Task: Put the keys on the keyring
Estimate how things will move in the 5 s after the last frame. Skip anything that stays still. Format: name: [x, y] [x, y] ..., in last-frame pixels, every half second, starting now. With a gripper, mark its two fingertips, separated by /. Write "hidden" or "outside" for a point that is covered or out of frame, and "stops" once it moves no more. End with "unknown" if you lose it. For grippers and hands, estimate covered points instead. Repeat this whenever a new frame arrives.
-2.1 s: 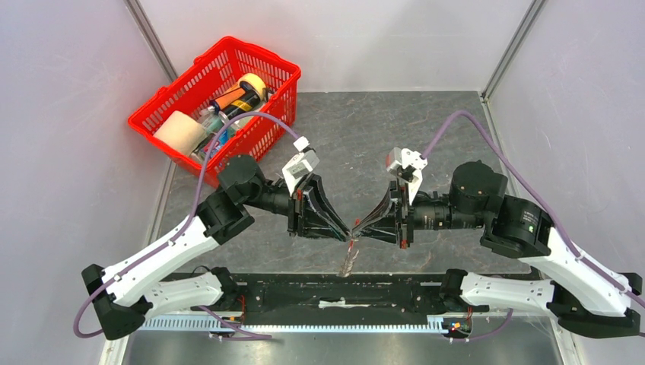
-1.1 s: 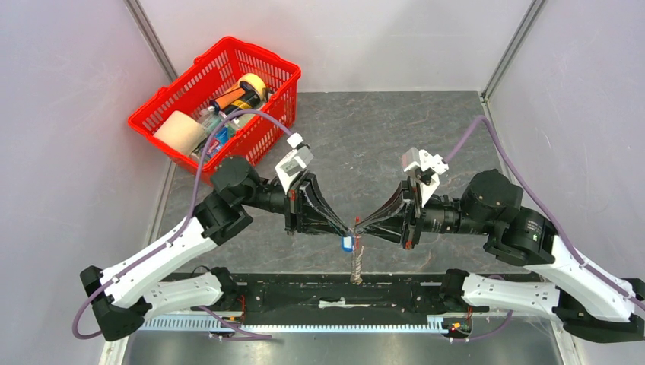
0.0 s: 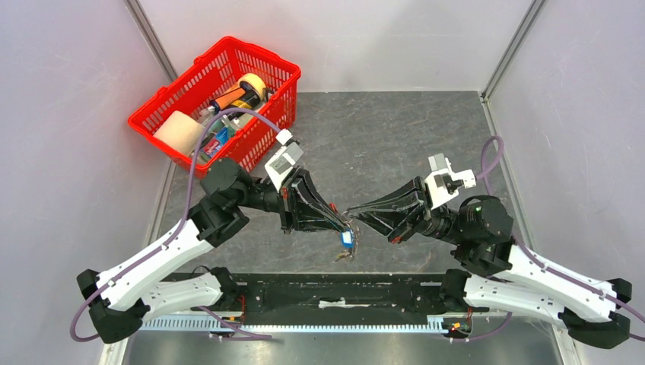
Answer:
metal keyring holder with red handle: [346, 226] [349, 226] [350, 220] [351, 217] [355, 213] [355, 211] [357, 209] [357, 208] [357, 213] [340, 251] [348, 244]
key with blue tag: [347, 237] [348, 233] [349, 228] [352, 224] [355, 221] [356, 222] [356, 226] [354, 229] [349, 229] [336, 236] [338, 237]
key with yellow tag: [343, 256] [350, 260] [347, 255] [357, 248] [360, 245] [360, 242] [364, 238] [363, 233] [358, 241] [320, 288] [357, 264]
robot's left gripper: [346, 227]/[346, 227] [347, 222]/[347, 222] [347, 217]/[347, 217] [350, 212]/[350, 212] [353, 210]/[353, 210] [354, 210]/[354, 210] [356, 212]/[356, 212] [354, 216]/[354, 216] [353, 213]/[352, 216] [349, 209]/[346, 216] [347, 205]/[345, 211]
robot's right gripper: [348, 207]/[348, 207] [350, 202]/[350, 202] [348, 196]/[348, 196] [349, 193]/[349, 193] [346, 191]/[346, 191] [347, 194]/[347, 194] [347, 200]/[347, 200] [344, 206]/[344, 206] [345, 214]/[345, 214] stops

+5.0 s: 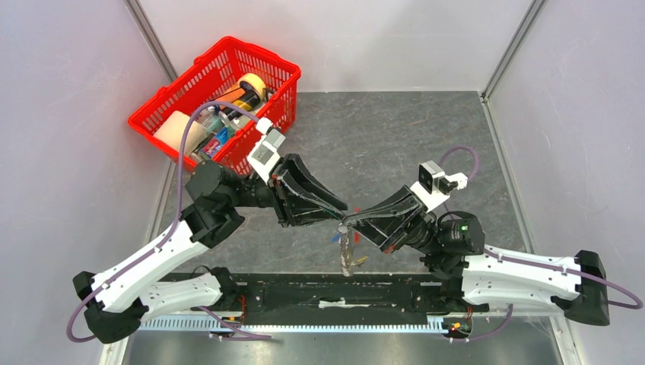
key with yellow tag: [360, 262] [337, 278] [343, 270] [325, 265] [329, 272] [333, 267] [343, 264] [355, 268] [338, 268] [337, 267] [352, 264]
robot's left gripper: [347, 206]/[345, 212] [348, 205]/[346, 210] [348, 209]/[345, 217] [346, 210]/[343, 219] [344, 212]/[341, 221] [345, 214]/[342, 224] [347, 215]/[344, 225] [347, 219]/[344, 227] [347, 222]/[345, 227] [346, 223]/[344, 228] [344, 228]/[344, 228]

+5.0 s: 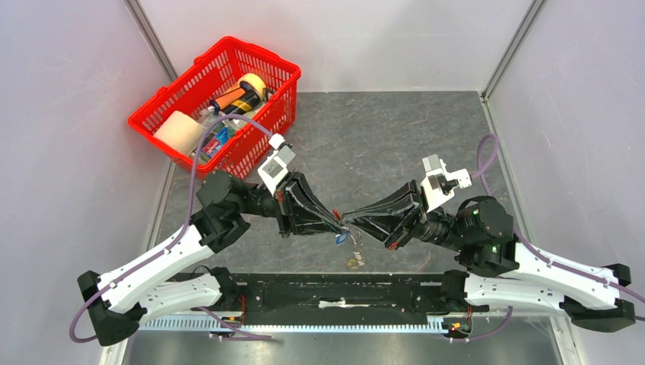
metal keyring holder with red handle: [350, 237] [344, 242] [346, 240] [349, 237] [343, 231] [343, 232] [344, 240] [346, 251] [347, 258] [346, 260] [343, 266]
key with blue tag: [342, 237] [340, 239] [342, 237] [345, 235] [338, 234] [338, 233] [338, 239] [338, 251] [338, 260] stops
key with yellow tag: [353, 264] [337, 274] [341, 273] [346, 272] [335, 262] [335, 262] [337, 268] [339, 276] [344, 283] [342, 283] [340, 289]
robot's left gripper: [344, 228]/[344, 228] [343, 227]/[342, 229] [341, 223]/[338, 230] [342, 218]/[339, 225] [341, 216]/[339, 222] [340, 217]/[340, 217] [343, 221]/[343, 221] [347, 235]/[347, 235] [344, 244]/[344, 244] stops
robot's right gripper: [342, 214]/[342, 214] [343, 215]/[343, 215] [346, 212]/[346, 212] [346, 211]/[346, 211] [342, 207]/[342, 207] [341, 206]/[341, 206] [357, 220]/[358, 207] [363, 241]/[364, 226] [357, 255]/[358, 243] [348, 253]/[350, 243] [345, 247]/[345, 247]

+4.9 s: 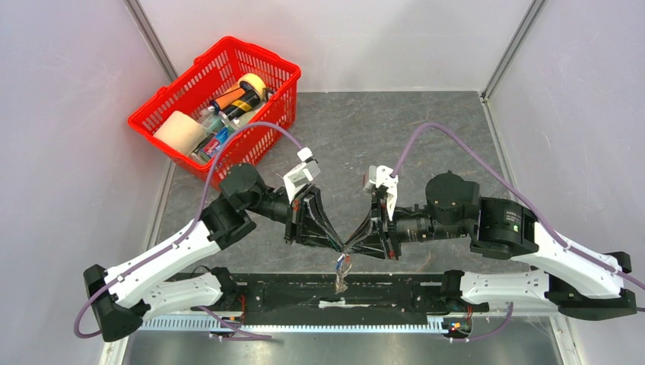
metal keyring holder with red handle: [344, 266] [345, 264] [355, 260] [341, 245] [352, 225] [353, 217] [361, 228] [351, 223] [352, 225] [353, 225] [350, 219]
key with blue tag: [340, 262] [340, 263] [349, 262] [339, 242] [345, 223] [350, 216] [358, 226] [349, 224] [345, 223] stops
key with yellow tag: [341, 289] [342, 286] [353, 287] [332, 275] [358, 262] [366, 253] [356, 270] [332, 249] [354, 257] [351, 260] [337, 249]
robot's left gripper: [344, 248]/[344, 248] [341, 247]/[340, 249] [339, 234]/[334, 243] [340, 229]/[336, 238] [340, 228]/[336, 237] [343, 225]/[339, 234] [344, 213]/[340, 223] [343, 203]/[339, 214] [352, 199]/[347, 209] [351, 202]/[350, 203] [352, 203]/[352, 203]
robot's right gripper: [345, 248]/[345, 246] [345, 247]/[345, 247] [352, 243]/[352, 243] [345, 224]/[345, 224] [351, 204]/[351, 204] [357, 197]/[357, 197] [367, 205]/[367, 205] [359, 206]/[359, 206] [355, 203]/[355, 203] stops

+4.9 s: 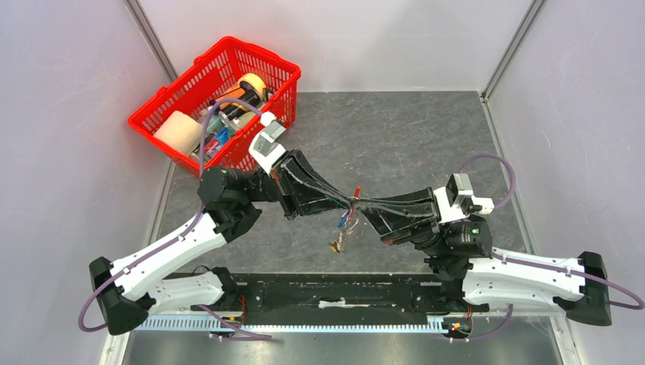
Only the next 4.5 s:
metal keyring holder with red handle: [350, 218] [356, 228] [367, 192] [338, 185] [349, 182] [352, 182] [353, 186] [349, 189] stops
key with blue tag: [344, 219] [351, 222] [363, 185] [350, 175] [343, 184] hidden hidden hidden hidden hidden
key with yellow tag: [335, 247] [351, 261] [369, 223] [339, 210] [362, 188] [373, 180] [373, 179] [373, 179] hidden [372, 179]
robot's left gripper: [351, 203]/[351, 203] [357, 204]/[357, 204] [363, 172]/[363, 172] [347, 158]/[347, 158] [342, 174]/[342, 174] [336, 187]/[336, 187] [325, 207]/[342, 210] [327, 178]/[347, 184] [307, 167]/[327, 177] [284, 167]/[305, 180]
robot's right gripper: [356, 199]/[356, 199] [376, 192]/[380, 176] [376, 203]/[388, 194] [367, 212]/[379, 205] [366, 216]/[378, 209] [366, 221]/[379, 214] [366, 225]/[386, 217] [361, 220]/[389, 210] [354, 193]/[386, 182] [369, 167]/[406, 159]

